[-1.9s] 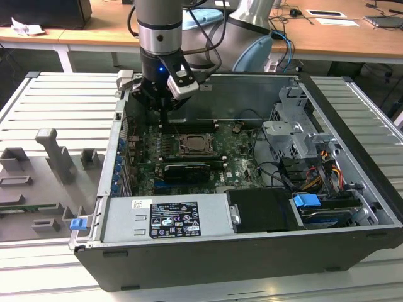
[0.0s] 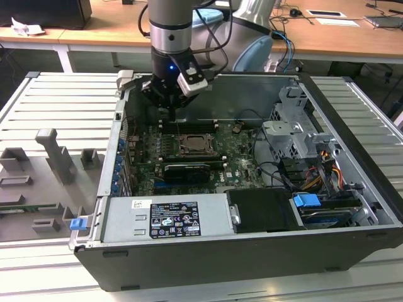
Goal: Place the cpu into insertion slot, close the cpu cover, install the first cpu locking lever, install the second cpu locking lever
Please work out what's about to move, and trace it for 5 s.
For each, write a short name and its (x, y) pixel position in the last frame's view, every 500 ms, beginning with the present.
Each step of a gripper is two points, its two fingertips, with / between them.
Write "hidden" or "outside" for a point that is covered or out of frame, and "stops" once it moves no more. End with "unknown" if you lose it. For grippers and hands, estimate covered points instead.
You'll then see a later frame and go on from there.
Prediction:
thin metal cpu locking lever: (178, 126) (178, 126) (179, 125) (181, 126) (184, 127) (187, 127) (190, 128) stops
gripper: (171, 122)/(171, 122) (173, 122)/(173, 122) (174, 122)/(174, 122) (175, 122)/(175, 122) (176, 122)/(176, 122) (177, 122)/(177, 122) (180, 122)/(179, 122) (182, 125)/(181, 125) (186, 127)/(186, 127) stops

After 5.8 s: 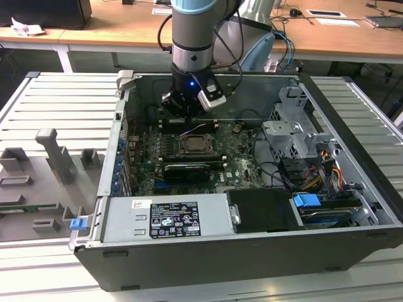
gripper: (187, 129)/(187, 129) (189, 130)/(189, 130) (191, 130)/(191, 130) (194, 130)/(194, 130) (197, 131)/(197, 131) (200, 131)/(200, 131) (201, 132)/(201, 132) stops

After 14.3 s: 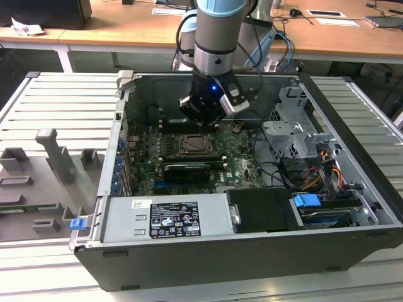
gripper: (204, 135)/(203, 135) (204, 134)/(204, 134) (204, 135)/(204, 135) (204, 136)/(204, 136) (204, 137)/(204, 137) (204, 137)/(204, 137) (205, 136)/(204, 136) (205, 135)/(205, 135) (205, 136)/(205, 136) (205, 139)/(205, 139) (205, 143)/(205, 143)

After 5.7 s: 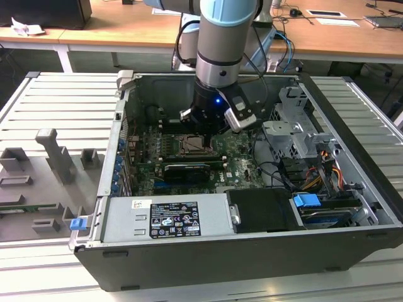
gripper: (206, 147)/(206, 147) (202, 150)/(202, 150) (192, 151)/(192, 151) (188, 152)/(188, 152) (184, 154)/(183, 154) (181, 155)/(181, 155) stops

